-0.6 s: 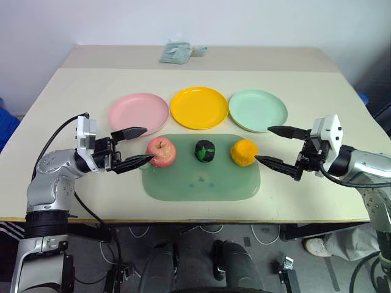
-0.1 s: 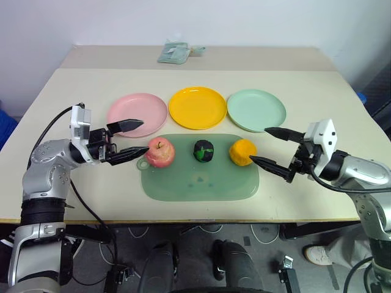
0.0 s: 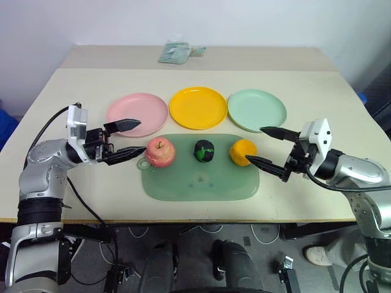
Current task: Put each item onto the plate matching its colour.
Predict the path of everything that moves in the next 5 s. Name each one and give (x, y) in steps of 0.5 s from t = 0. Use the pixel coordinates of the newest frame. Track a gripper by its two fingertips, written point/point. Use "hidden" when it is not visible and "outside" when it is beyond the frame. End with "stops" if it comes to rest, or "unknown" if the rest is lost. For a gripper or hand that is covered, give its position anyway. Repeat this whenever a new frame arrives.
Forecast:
pink-red apple: (161, 152) (161, 152) (161, 152) (154, 138) (144, 113) (135, 102) (133, 107) (131, 112) stops
black and green ball: (204, 151) (204, 151) (204, 151) (204, 151) (204, 151) (204, 151) (203, 151) (203, 151) (202, 151) (201, 150) (218, 138)
left gripper: (141, 122)/(147, 148) (149, 126)/(154, 151) (158, 130)/(161, 154) (154, 122)/(161, 141) (140, 101)/(154, 114) (131, 94)/(147, 103) (136, 106)/(146, 121) (141, 117)/(146, 139) (143, 123)/(146, 147) (143, 124)/(146, 149) (146, 115)/(151, 139)
right gripper: (260, 129)/(245, 156) (250, 132)/(237, 161) (240, 135)/(229, 167) (237, 126)/(224, 157) (235, 110)/(218, 139) (229, 102)/(210, 130) (221, 113)/(204, 139) (213, 123)/(198, 149) (207, 132)/(194, 154) (205, 138)/(191, 157) (220, 124)/(204, 137)

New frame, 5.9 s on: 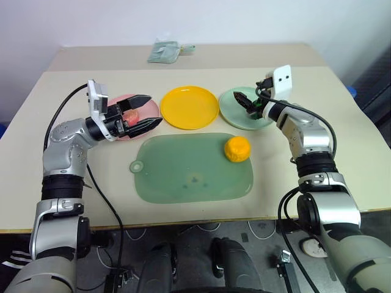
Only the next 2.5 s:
black and green ball: (257, 111) (261, 115) (261, 115) hidden (262, 115) (265, 116)
yellow-orange ball: (237, 149) (241, 150) (241, 150) (216, 103) (200, 114) (203, 114)
left gripper: (152, 97)/(162, 118) (152, 113)/(153, 134) (154, 117)/(155, 139) (141, 105)/(153, 123) (138, 109)/(153, 127) (145, 112)/(155, 133)
right gripper: (255, 89)/(233, 92) (243, 125)/(227, 144) (246, 140)/(230, 158) (221, 95)/(205, 110) (206, 101)/(190, 115) (214, 85)/(197, 108)

